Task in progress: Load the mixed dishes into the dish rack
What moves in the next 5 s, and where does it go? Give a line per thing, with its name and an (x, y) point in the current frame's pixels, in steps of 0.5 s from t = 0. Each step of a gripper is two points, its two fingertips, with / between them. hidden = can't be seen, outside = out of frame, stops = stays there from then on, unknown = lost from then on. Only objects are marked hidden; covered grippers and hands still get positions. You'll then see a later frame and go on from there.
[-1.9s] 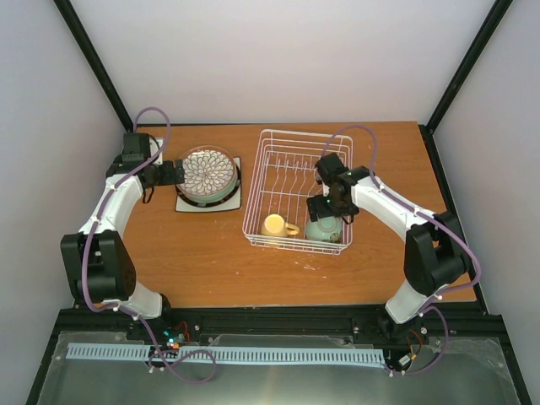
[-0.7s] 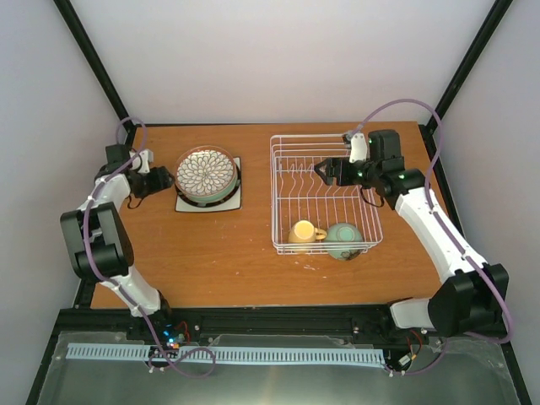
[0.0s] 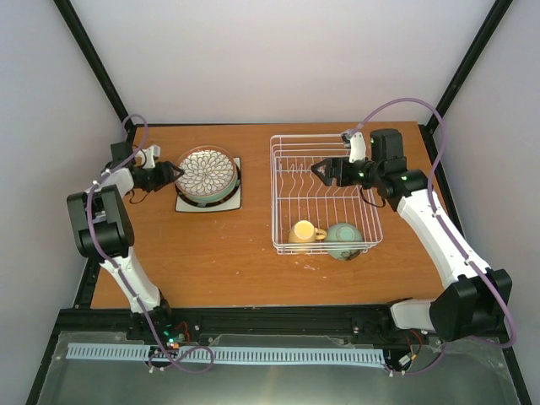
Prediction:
petal-patterned plate with brown rim: (206, 171) (207, 174) (203, 159) (230, 152) (237, 158) (239, 155) (247, 157) (261, 160) (296, 158) (300, 162) (292, 166)
robot's left gripper: (173, 179)/(183, 173) (181, 177)/(182, 177) (175, 165)/(176, 165) (197, 147)/(198, 147) (207, 159)/(207, 158) (209, 152)/(210, 152) (209, 154)/(220, 152) (176, 137)/(201, 135) (152, 143)/(183, 137) (147, 146)/(179, 140) (145, 149)/(177, 143)
robot's right gripper: (312, 168)/(334, 166) (310, 170)/(331, 168) (304, 172)/(323, 171) (265, 185)/(279, 180) (251, 167)/(264, 162) (253, 156)/(255, 156) (247, 169)/(250, 168) (282, 158)/(286, 158) (323, 160)/(328, 160) (312, 168)/(317, 168) (305, 169)/(311, 169)

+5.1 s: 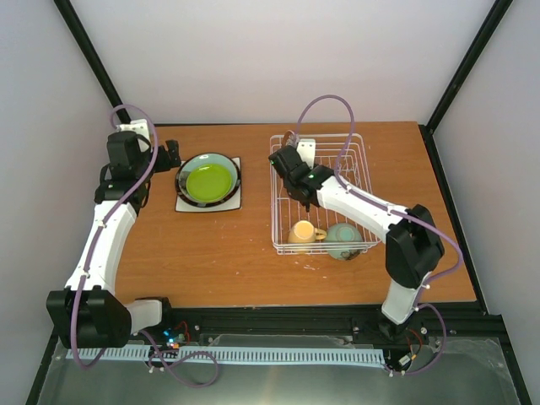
white wire dish rack: (322, 194) (320, 194) (318, 194) (313, 196) stops
petal-patterned plate with brown rim: (289, 165) (285, 167) (283, 168) (273, 175) stops
lime green plate: (208, 182) (208, 182) (208, 182) (208, 182) (208, 182) (208, 182) (208, 182) (210, 181) (213, 179) (217, 153) (232, 147)
robot's left gripper: (145, 149)/(177, 143) (150, 168)/(181, 162) (150, 174)/(181, 168) (148, 178)/(179, 172) (168, 186)/(196, 181) (173, 178)/(193, 173) (182, 183)/(198, 178) (187, 185)/(198, 182) (193, 179)/(194, 179) (187, 142)/(188, 142) (206, 143)/(207, 143)
robot's right gripper: (303, 168)/(308, 168) (298, 169)/(303, 169) (295, 170)/(301, 171) (271, 187)/(287, 185) (270, 186)/(299, 182) (299, 155)/(331, 157) (313, 167)/(344, 169) (314, 165)/(345, 168) (314, 165)/(345, 168) (299, 162)/(329, 161) (253, 170)/(275, 163)

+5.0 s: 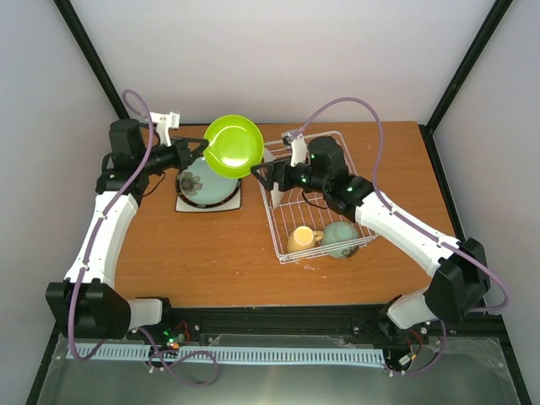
lime green plate: (233, 147) (239, 150) (248, 148) (315, 146) (309, 164) (301, 174) (294, 175) (293, 179) stops
robot's left gripper: (206, 143)/(207, 143) (214, 147)/(215, 147) (201, 144)/(222, 145) (154, 150)/(187, 145) (152, 156)/(185, 151) (152, 157)/(185, 152) (153, 158)/(186, 154) (157, 163)/(189, 160) (165, 182)/(178, 178) (178, 183)/(189, 179) (178, 188)/(190, 184)
robot's right gripper: (252, 169)/(273, 163) (244, 158)/(248, 158) (257, 154)/(258, 154) (323, 154)/(326, 154) (318, 175)/(321, 175) (311, 183)/(314, 183) (303, 181)/(305, 181) (290, 178)/(306, 175) (313, 155)/(332, 155) (317, 159)/(337, 159) (319, 158)/(338, 158)

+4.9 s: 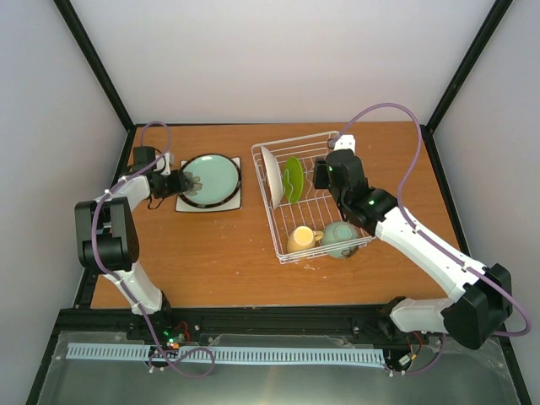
mint plate with flower: (209, 180) (210, 179) (216, 179) (220, 180) (221, 173) (219, 159) (218, 145) (221, 144) (224, 141) (227, 143) (238, 145)
robot's left gripper: (178, 187)/(190, 183) (181, 188)/(192, 184) (193, 185)/(195, 184) (194, 185)/(196, 184) (194, 165)/(195, 164) (193, 160)/(194, 159) (187, 136)/(188, 136) (190, 136)/(190, 136) (192, 133)/(192, 133) (192, 134)/(196, 134) (161, 120)/(185, 118)
robot's right gripper: (318, 158)/(338, 159) (319, 158)/(338, 158) (319, 158)/(338, 158) (318, 160)/(337, 160) (316, 158)/(334, 158) (296, 160)/(313, 158) (261, 170)/(272, 167) (247, 156)/(254, 157) (241, 147)/(242, 148) (242, 153)/(242, 154) (251, 152)/(252, 153)

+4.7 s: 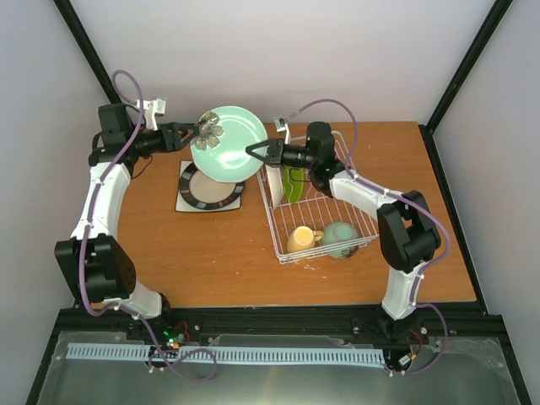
mint plate with flower: (229, 144) (246, 146) (280, 155) (326, 168) (322, 166) (316, 170) stops
robot's left gripper: (185, 131)/(196, 130) (139, 116)/(169, 113) (134, 125)/(165, 122) (141, 127)/(170, 124) (143, 126)/(172, 123) (140, 134)/(169, 127) (163, 161)/(177, 157) (179, 183)/(186, 181) (177, 193)/(187, 189) (180, 198)/(190, 193) (186, 195)/(194, 191)
robot's right gripper: (246, 150)/(247, 151) (255, 156)/(257, 156) (312, 142)/(315, 142) (340, 174)/(344, 174) (333, 170)/(337, 170) (325, 175)/(329, 174) (319, 165)/(335, 164) (335, 148)/(354, 149) (333, 150)/(352, 151) stops

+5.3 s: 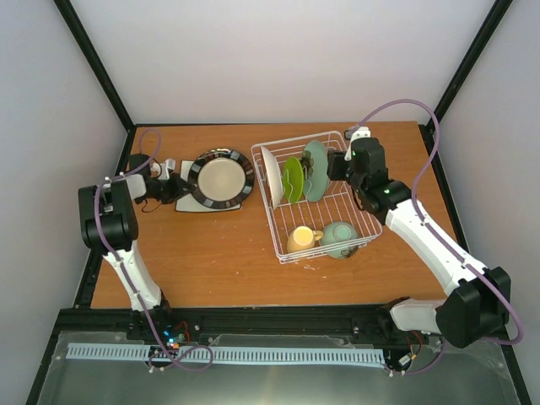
cream plate with dark striped rim: (221, 179) (223, 179) (212, 174) (207, 170) (209, 164) (208, 158) (207, 152) (206, 151) (206, 153) (208, 159) (209, 158)
robot's left gripper: (194, 190)/(195, 190) (193, 187)/(194, 186) (182, 175)/(182, 174) (177, 174)/(177, 174) (177, 168)/(177, 167) (176, 163)/(177, 163) (173, 155)/(173, 155) (173, 154)/(173, 154) (172, 153)/(172, 152) (176, 159)/(176, 159) (177, 152)/(177, 152)
robot's right gripper: (329, 152)/(347, 153) (328, 154)/(345, 154) (319, 153)/(335, 153) (273, 163)/(282, 160) (239, 170)/(246, 165) (233, 163)/(240, 158) (234, 166)/(246, 158) (233, 163)/(247, 155) (231, 159)/(244, 152) (224, 156)/(233, 151) (229, 151)/(230, 151)

